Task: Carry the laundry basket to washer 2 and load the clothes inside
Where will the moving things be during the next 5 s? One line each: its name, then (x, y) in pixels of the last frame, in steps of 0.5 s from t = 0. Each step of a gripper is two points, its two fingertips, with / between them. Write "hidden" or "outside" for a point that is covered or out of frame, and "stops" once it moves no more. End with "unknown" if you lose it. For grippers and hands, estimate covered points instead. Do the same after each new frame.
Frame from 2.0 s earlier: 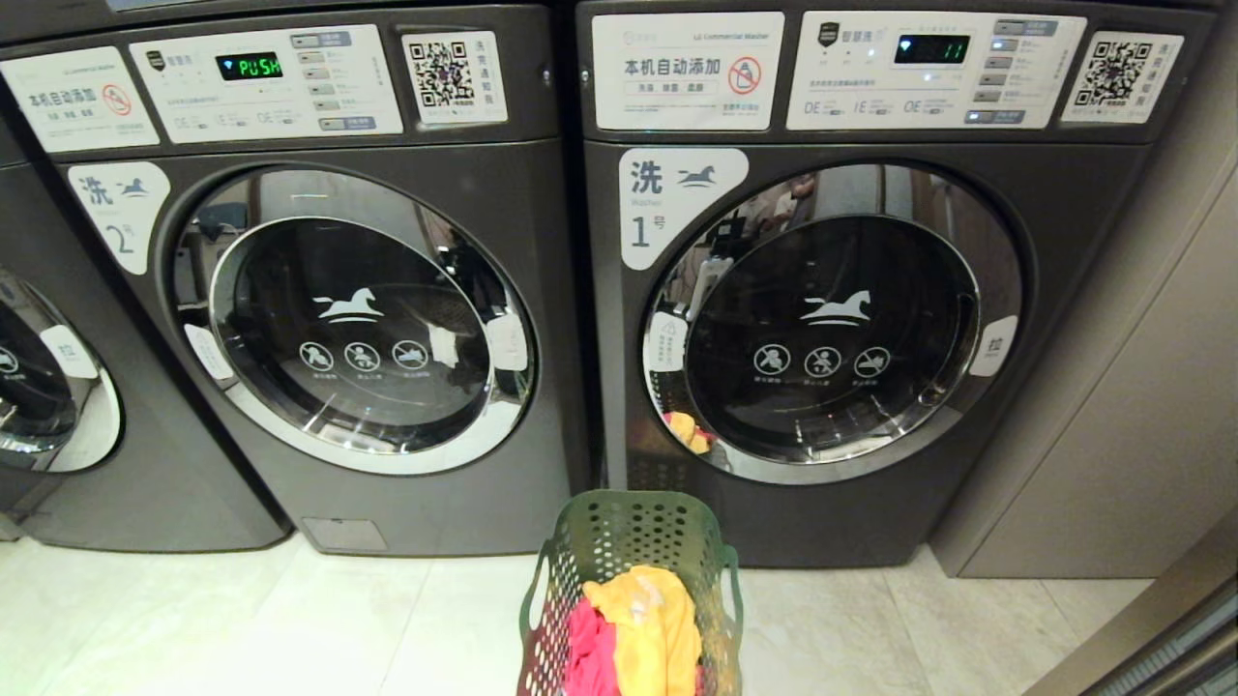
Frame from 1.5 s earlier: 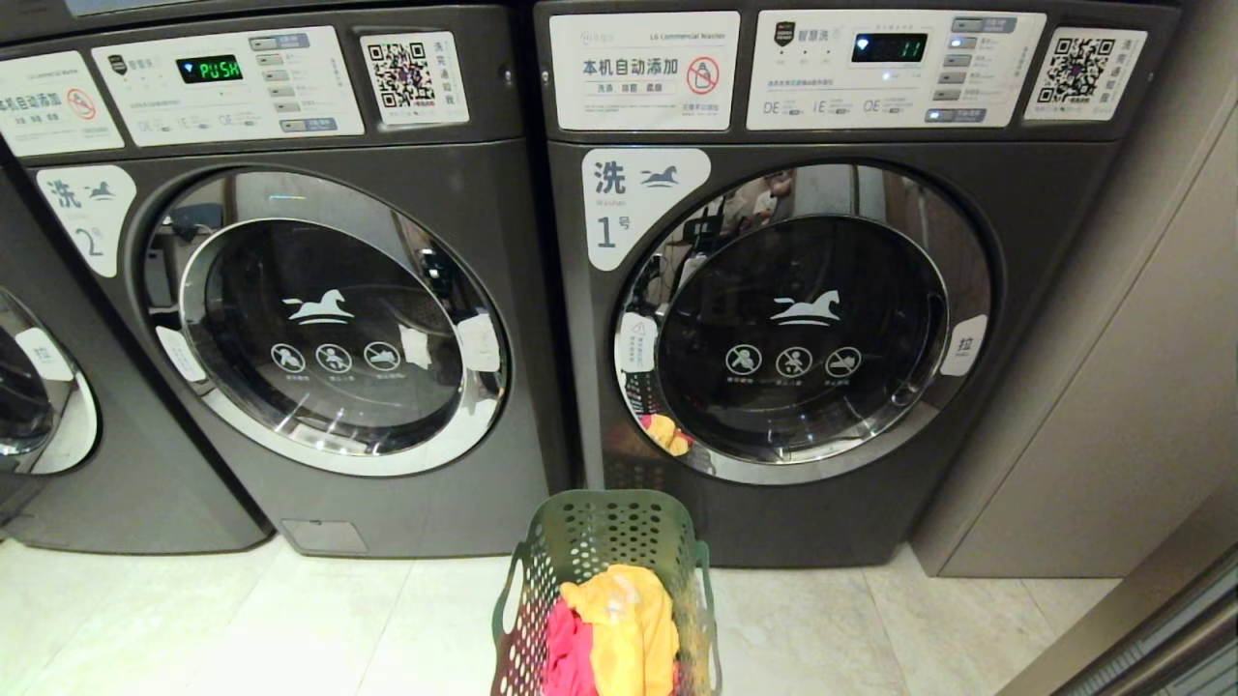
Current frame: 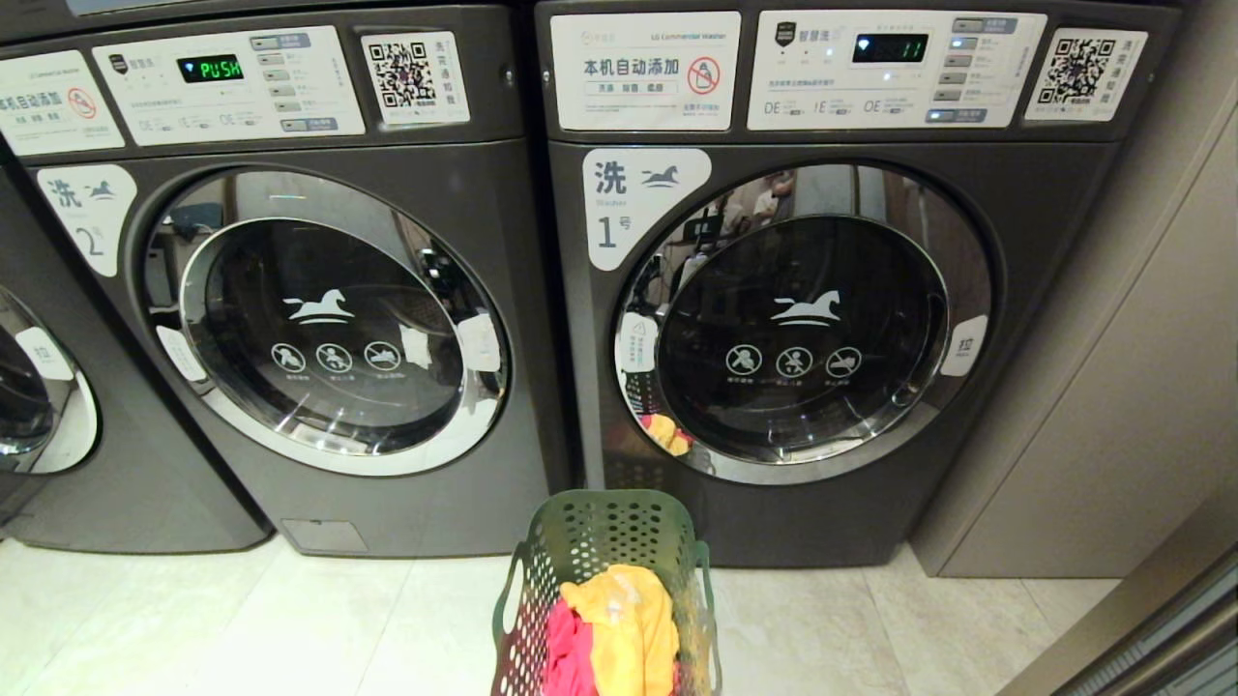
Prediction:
robot's left gripper: outside outside outside outside outside outside outside (90, 441)/(151, 440) (268, 364)/(319, 359) (303, 344)/(351, 366) (324, 302)/(373, 333)

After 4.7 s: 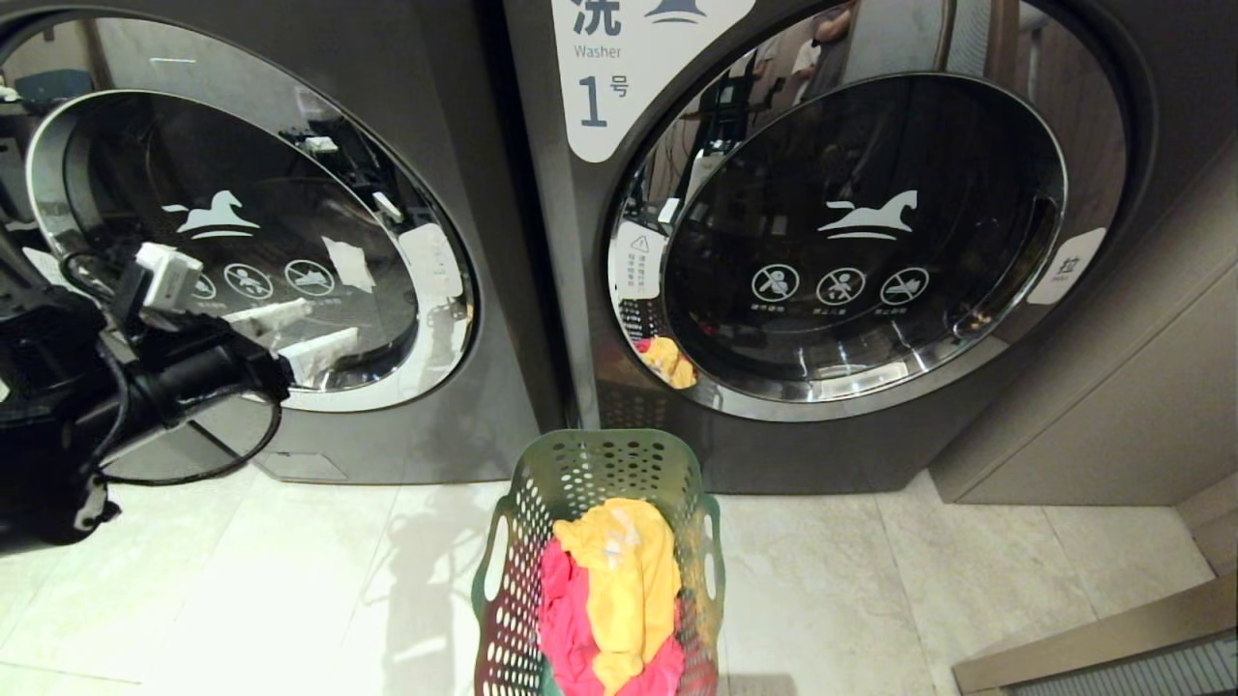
robot's left gripper: (308, 313)/(358, 341) (358, 299)/(402, 331) (378, 285)/(423, 317) (394, 276)/(438, 309) (410, 275)/(454, 306) (424, 271)/(465, 300) (418, 265)/(462, 292) stops

